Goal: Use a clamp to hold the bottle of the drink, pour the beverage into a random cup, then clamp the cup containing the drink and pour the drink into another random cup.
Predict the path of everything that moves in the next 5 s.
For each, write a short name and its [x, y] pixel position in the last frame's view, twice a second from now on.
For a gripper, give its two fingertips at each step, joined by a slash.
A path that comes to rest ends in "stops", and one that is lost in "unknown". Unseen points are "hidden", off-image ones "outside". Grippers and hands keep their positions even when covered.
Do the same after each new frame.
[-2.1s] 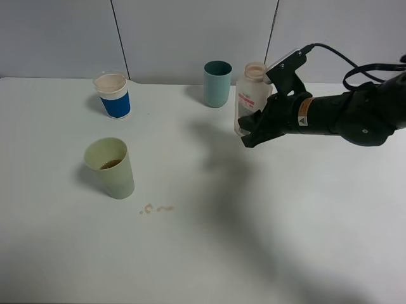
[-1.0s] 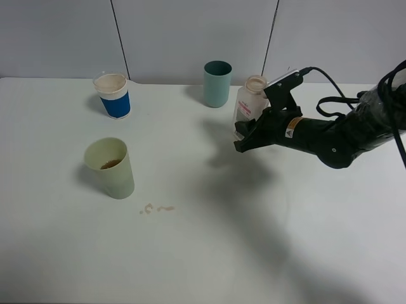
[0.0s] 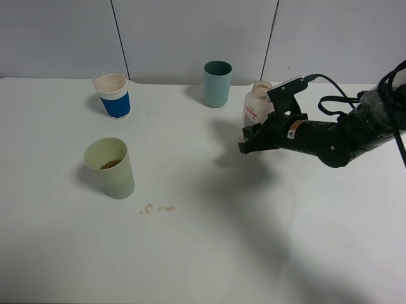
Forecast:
right gripper: [239, 146]/[243, 129] [240, 143]/[238, 129] [240, 140]/[233, 128] [244, 131]/[235, 119] [258, 101]/[248, 91] [282, 63]/[270, 51] outside outside outside outside outside

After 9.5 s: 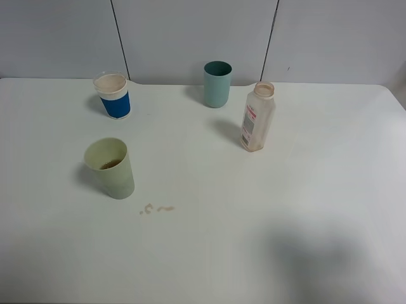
left gripper: outside outside outside outside [18, 125]/[16, 113] [39, 144]/[36, 132] [59, 163]/[56, 153] [62, 171]/[60, 162] [66, 179]/[63, 170] [83, 184]/[69, 172] [103, 189]/[75, 171]

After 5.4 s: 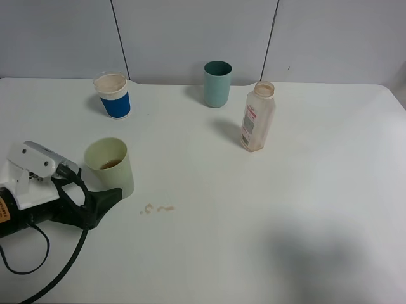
pale green cup: [111, 168] [111, 168] [111, 168] [111, 168] [112, 167] [115, 165] [120, 161] [121, 161] [114, 136] [89, 120] [53, 107]
left gripper: [121, 193]/[80, 171] [124, 208]/[84, 184] [124, 206]/[84, 181] [130, 190]/[94, 166] [138, 185]/[101, 160] [144, 184]/[110, 159] [147, 181]/[115, 157] [145, 181]/[118, 158] [140, 157]/[110, 137] [118, 141]/[87, 123] [83, 129]/[55, 111]

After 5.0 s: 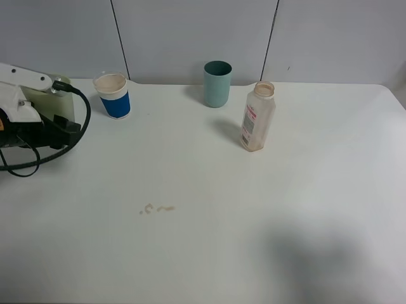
pale green cup: [50, 106] [42, 72] [39, 60] [44, 60] [51, 58] [57, 57] [62, 56] [60, 51] [67, 55] [69, 57] [70, 59]
left gripper: [80, 128]/[52, 110] [68, 97]/[46, 81] [64, 87]/[44, 69] [68, 88]/[50, 69] [71, 87]/[54, 67] [73, 86]/[57, 66] [75, 85]/[60, 65] [71, 83]/[60, 62] [75, 87]/[65, 65] [77, 90]/[66, 67] [77, 92]/[67, 69]

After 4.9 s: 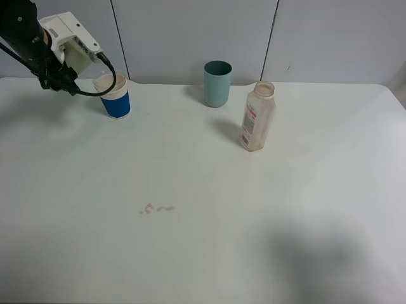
pale green cup: [70, 59] [70, 61] [77, 70] [76, 68] [76, 66] [74, 65] [73, 64] [71, 63] stops
left gripper: [77, 91]/[67, 68] [75, 94]/[68, 71] [79, 101]/[74, 79] [77, 99]/[72, 77] [74, 97]/[71, 75] [70, 97]/[69, 75] [66, 96]/[67, 74] [63, 96]/[65, 73] [61, 94]/[65, 72] [60, 93]/[65, 71] [58, 92]/[64, 70]

